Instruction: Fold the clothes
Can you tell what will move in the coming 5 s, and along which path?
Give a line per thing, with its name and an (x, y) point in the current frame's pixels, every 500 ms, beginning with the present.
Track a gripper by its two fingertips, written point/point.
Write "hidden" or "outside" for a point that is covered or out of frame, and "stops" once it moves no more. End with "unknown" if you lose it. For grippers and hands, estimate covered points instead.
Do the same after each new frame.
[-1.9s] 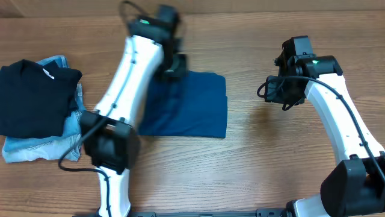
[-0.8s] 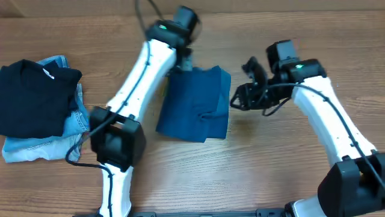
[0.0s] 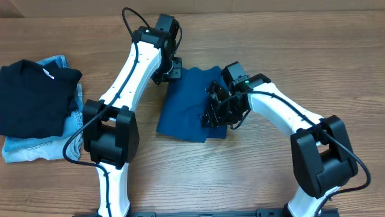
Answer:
blue shirt: (195, 104) (195, 104) (197, 103) (197, 103) (197, 103) (197, 103) (197, 103) (196, 104) (189, 103) stops
robot's left gripper: (167, 80)/(173, 80) (167, 80)/(173, 80) (167, 80)/(174, 80) (167, 83)/(172, 83) (181, 68)/(185, 68) (187, 81)/(192, 81) (176, 75)/(182, 76) (183, 73)/(187, 73) (178, 103)/(183, 101) (167, 87)/(175, 83) (183, 117)/(192, 114)
robot's right gripper: (203, 127)/(213, 125) (215, 135)/(215, 135) (229, 111)/(229, 111) (236, 126)/(238, 125) (210, 115)/(212, 115) (211, 123)/(213, 123) (212, 125)/(214, 124) (214, 125)/(216, 124) stops

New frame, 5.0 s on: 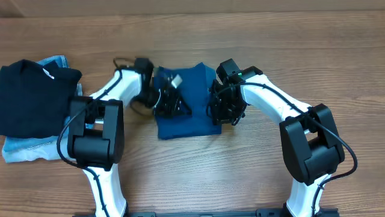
blue shirt: (186, 102) (186, 104) (186, 104) (186, 104) (188, 116) (189, 121) (189, 122) (188, 122) (188, 117) (187, 113) (187, 113)
robot's left gripper: (183, 117)/(192, 114) (186, 119)/(193, 114) (156, 56)/(173, 60) (158, 78)/(174, 80) (150, 114)/(161, 114) (156, 121)/(170, 119) (157, 105)/(169, 105) (157, 103)/(161, 103) (152, 99)/(156, 97) (150, 106)/(160, 104) (155, 110)/(173, 112)
robot's right gripper: (215, 125)/(217, 125) (215, 126)/(217, 125) (210, 111)/(211, 110) (199, 125)/(203, 125) (220, 113)/(223, 114) (230, 111)/(233, 112) (216, 118)/(219, 117) (218, 133)/(221, 133) (209, 103)/(213, 102) (211, 104)/(216, 103) (211, 105)/(216, 104)

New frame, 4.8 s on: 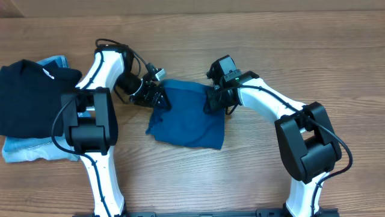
blue shirt: (187, 113) (187, 113) (184, 112) (181, 110) (178, 108) (135, 97) (93, 85) (65, 75) (54, 72) (38, 81) (37, 85)
robot's left gripper: (157, 108)/(171, 108) (151, 113)/(171, 115) (150, 113)/(171, 114) (171, 117)/(174, 117) (156, 101)/(157, 102) (107, 88)/(109, 88) (65, 81)/(67, 81) (47, 63)/(49, 63) (30, 76)/(33, 76) (4, 85)/(7, 84) outside/(1, 84)
robot's right gripper: (211, 105)/(216, 103) (211, 105)/(217, 104) (211, 106)/(217, 104) (212, 106)/(218, 105) (226, 71)/(234, 69) (243, 67)/(253, 65) (245, 70)/(255, 67) (247, 72)/(257, 70) (255, 71)/(266, 70) (256, 74)/(266, 72) (256, 75)/(267, 73)

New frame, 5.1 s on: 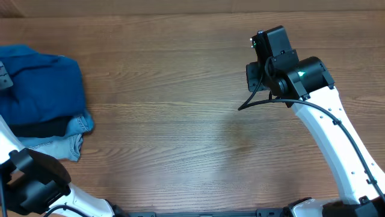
robot's left gripper: outside/(2, 86) outside (35, 70)/(63, 57) (91, 60)/(121, 57) (85, 99)/(123, 103) (98, 135)/(131, 136) (103, 136)/(134, 136) (107, 140)/(137, 139) (108, 141)/(137, 140) (103, 133)/(134, 133) (118, 120)/(150, 129)
robot's right gripper: (256, 76)/(266, 74) (255, 76)/(265, 74) (236, 58)/(269, 53) (241, 62)/(273, 62) (268, 107)/(302, 108) (269, 123)/(302, 123) (283, 137)/(317, 135) (272, 123)/(303, 121) stops

